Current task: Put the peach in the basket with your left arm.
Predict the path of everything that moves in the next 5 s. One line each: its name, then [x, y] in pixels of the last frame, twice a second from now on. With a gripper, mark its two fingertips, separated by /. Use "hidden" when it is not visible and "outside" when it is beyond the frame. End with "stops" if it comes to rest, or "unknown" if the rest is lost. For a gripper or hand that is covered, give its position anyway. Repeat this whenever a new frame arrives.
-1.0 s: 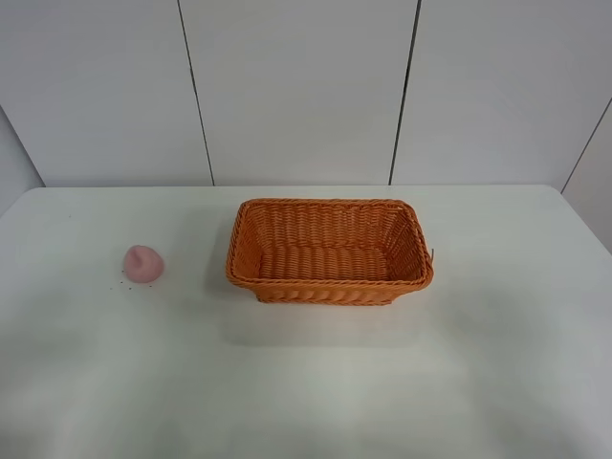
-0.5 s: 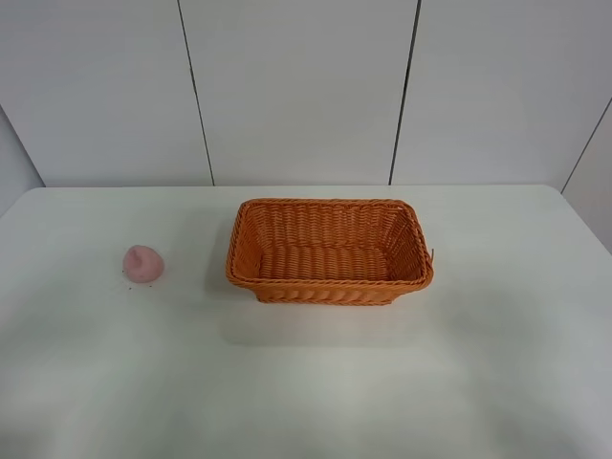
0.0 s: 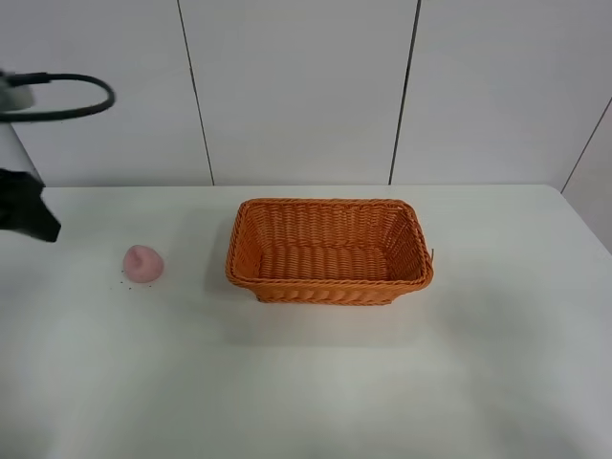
pink peach: [143, 264] [143, 264] [143, 264] [144, 263] [184, 218] [225, 177] [296, 240] [313, 261] stops
black robot gripper: [0, 245]/[54, 241] [95, 222]/[142, 218] [122, 264]/[164, 261] [132, 259]/[152, 265] [169, 212]/[189, 219] [208, 169]/[228, 178] [285, 233]/[301, 243] [293, 221]/[334, 233] [225, 174]/[272, 180] [159, 167]/[207, 168] [91, 178]/[143, 175]

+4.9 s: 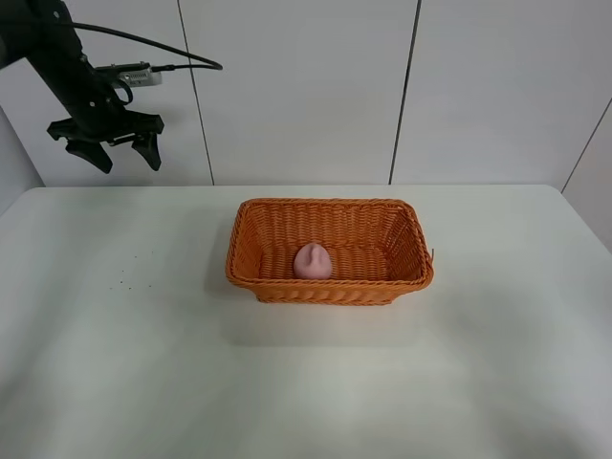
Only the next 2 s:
black robot gripper: [107, 173]/[156, 170] [7, 202]/[77, 201] outside outside outside

